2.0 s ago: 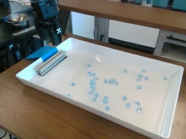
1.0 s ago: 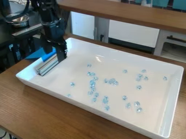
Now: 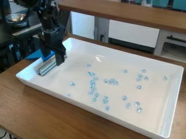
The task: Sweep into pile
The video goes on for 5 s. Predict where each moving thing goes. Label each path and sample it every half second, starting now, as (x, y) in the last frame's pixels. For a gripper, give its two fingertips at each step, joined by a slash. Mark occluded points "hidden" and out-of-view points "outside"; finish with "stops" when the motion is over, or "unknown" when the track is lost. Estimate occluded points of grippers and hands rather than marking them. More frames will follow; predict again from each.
silver metal bar: (51, 63) (54, 65) (57, 66) (59, 70) (58, 77) (64, 79) (80, 85) (94, 91) (119, 100) (141, 108) (141, 109)
small blue crystal beads: (112, 88) (112, 88) (112, 88) (112, 88) (112, 88) (113, 88) (114, 89) (118, 91) (131, 97) (144, 103) (144, 104)
robot gripper: (46, 57)/(60, 65) (48, 60)/(59, 66) (51, 63)/(59, 68) (52, 67)/(59, 72) (50, 75)/(57, 80) (57, 78)/(64, 83) (74, 84)/(81, 88) (89, 89)/(97, 93) (113, 98)/(123, 103) (133, 107)/(145, 111) (130, 107)/(142, 111)

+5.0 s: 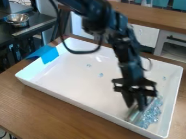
silver metal bar: (141, 109) (99, 68) (70, 57) (71, 70) (83, 74) (97, 77) (110, 77) (119, 78) (133, 85) (138, 90) (141, 94)
small blue crystal beads: (144, 104) (144, 104) (144, 104) (144, 104) (145, 103) (146, 103) (147, 104) (148, 104) (150, 105) (150, 109) (149, 112)
robot gripper: (130, 107)/(142, 111) (92, 67)/(101, 67) (63, 57)/(71, 58) (65, 69)/(73, 71) (77, 72)/(85, 74) (91, 75)/(100, 77) (105, 75)/(114, 76) (112, 75)/(121, 77) (125, 81)/(133, 85) (129, 86)/(137, 91) (132, 91)/(140, 95)

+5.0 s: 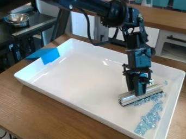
silver metal bar: (141, 94) (121, 69) (113, 61) (122, 77) (129, 84) (138, 85) (150, 89) (148, 91) (136, 106) (128, 110) (129, 106)
small blue crystal beads: (149, 112) (149, 112) (149, 112) (149, 112) (149, 112) (149, 112) (150, 112) (147, 114) (132, 129) (129, 133) (129, 133)
white plastic tray: (106, 86) (106, 86) (106, 86) (106, 86) (106, 86) (106, 86) (106, 86) (104, 88) (92, 95) (90, 97) (90, 97)
robot gripper: (132, 91)/(140, 95) (113, 67)/(121, 69) (106, 59)/(114, 61) (115, 74)/(125, 77) (123, 81)/(132, 84) (131, 82)/(140, 85) (142, 84)/(151, 89) (139, 88)/(147, 92) (126, 100)/(133, 107) (118, 105)/(126, 111) (119, 103)/(129, 107)

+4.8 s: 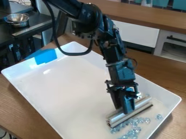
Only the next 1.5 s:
silver metal bar: (129, 112) (128, 97) (133, 87) (135, 82)
small blue crystal beads: (129, 133) (129, 133) (138, 126) (143, 119)
white plastic tray: (90, 97) (90, 97) (97, 93) (101, 89)
robot gripper: (119, 109)/(129, 113) (119, 95)/(128, 98) (125, 86)/(133, 88) (127, 82)/(136, 83)

